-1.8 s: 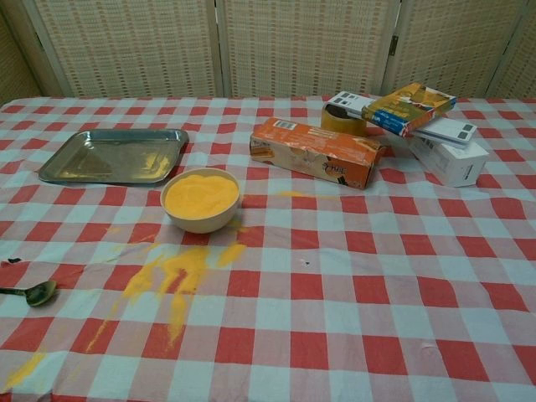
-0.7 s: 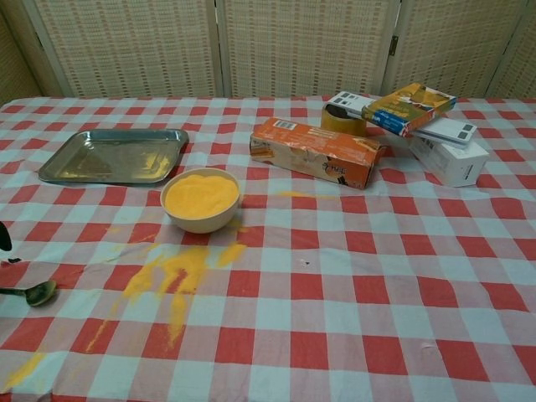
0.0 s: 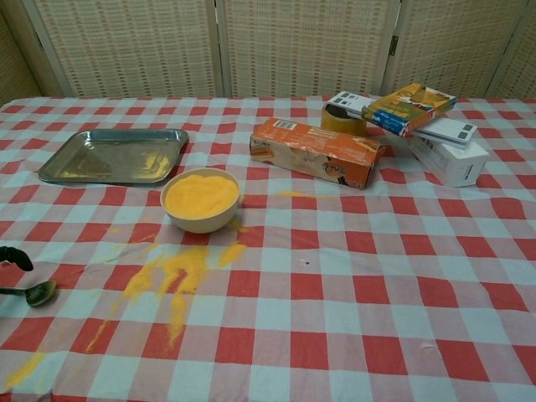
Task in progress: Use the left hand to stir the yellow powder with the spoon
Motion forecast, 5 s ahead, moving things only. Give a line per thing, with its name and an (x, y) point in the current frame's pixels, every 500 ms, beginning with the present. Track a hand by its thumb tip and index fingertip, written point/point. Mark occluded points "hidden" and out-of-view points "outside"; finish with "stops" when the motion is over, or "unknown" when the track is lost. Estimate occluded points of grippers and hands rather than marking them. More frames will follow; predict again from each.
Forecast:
dark green spoon: (17, 292) (17, 292) (17, 292) (13, 295) (8, 295) (5, 296) (7, 303) (7, 307) (6, 304) (14, 275) (76, 212)
left robot hand: (0, 308)/(29, 268) (1, 309)/(29, 282) (9, 302)/(26, 287) (13, 299)/(22, 291) (10, 299)/(14, 291) (8, 300)/(11, 291) (7, 305)/(25, 290) (8, 308)/(23, 296) (8, 305)/(17, 298) (19, 279)/(27, 271) (80, 216)/(88, 209)

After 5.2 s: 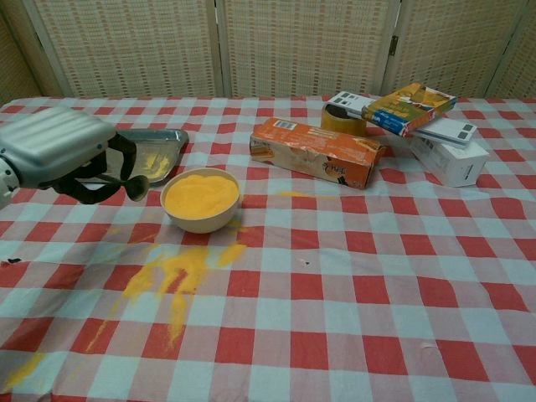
dark green spoon: (113, 182) (197, 184) (198, 187) (197, 187) (197, 187) (197, 187) (197, 187) (196, 187) (194, 188) (194, 188) (192, 183)
left robot hand: (116, 186)/(124, 178) (196, 185)/(204, 177) (189, 182)/(205, 165) (158, 164)/(171, 151) (151, 177)/(160, 169) (158, 179)/(165, 174) (160, 180)/(167, 175) (161, 182)/(168, 177) (161, 181)/(168, 176) (160, 179)/(167, 174) (157, 173)/(164, 167)

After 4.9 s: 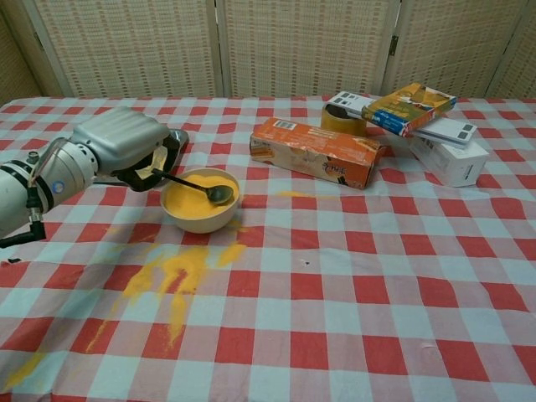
dark green spoon: (194, 187) (185, 168) (178, 157) (176, 144) (180, 150) (176, 159) (185, 173) (178, 173) (171, 160) (179, 166) (180, 172)
left robot hand: (159, 177)/(166, 171) (149, 160)/(157, 153) (139, 143)/(147, 136) (147, 122)/(156, 117) (159, 135)/(168, 131) (156, 147)/(165, 143) (163, 160)/(172, 156) (156, 155)/(165, 149) (150, 144)/(159, 139) (158, 152)/(167, 146) (158, 157)/(168, 151)

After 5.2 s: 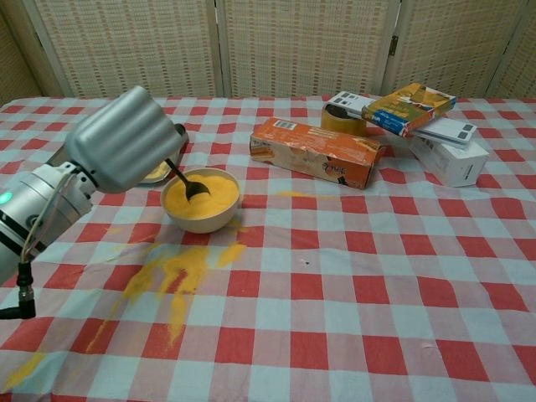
dark green spoon: (178, 174) (181, 164) (186, 186) (178, 177) (172, 161) (170, 158) (174, 166) (172, 172) (169, 171) (172, 166) (169, 173)
left robot hand: (157, 158)/(166, 152) (157, 146)/(167, 140) (163, 172)/(173, 167) (154, 164)/(163, 159) (148, 148)/(157, 143) (146, 146)/(155, 141) (150, 154)/(159, 149) (148, 159)/(157, 154) (145, 158)/(154, 153) (147, 154)/(156, 149) (143, 161)/(152, 156)

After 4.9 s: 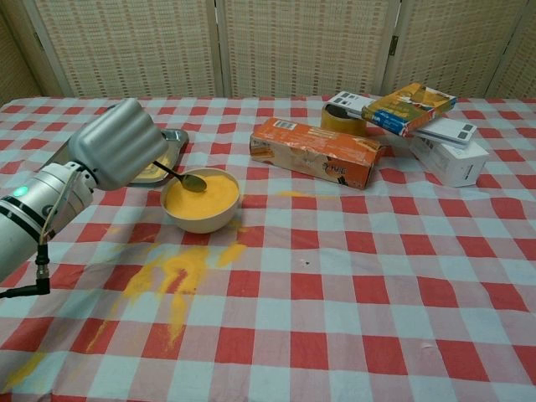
dark green spoon: (171, 172) (162, 177) (165, 191) (157, 181) (160, 162) (153, 157) (132, 133) (125, 163) (121, 169) stops
left robot hand: (145, 161)/(154, 156) (136, 162)/(146, 157) (138, 178)/(148, 172) (133, 169)/(142, 164) (132, 155)/(140, 149) (121, 150)/(130, 144) (100, 124)/(112, 113) (95, 140)/(125, 105) (121, 148)/(148, 100) (30, 189)/(67, 118) outside

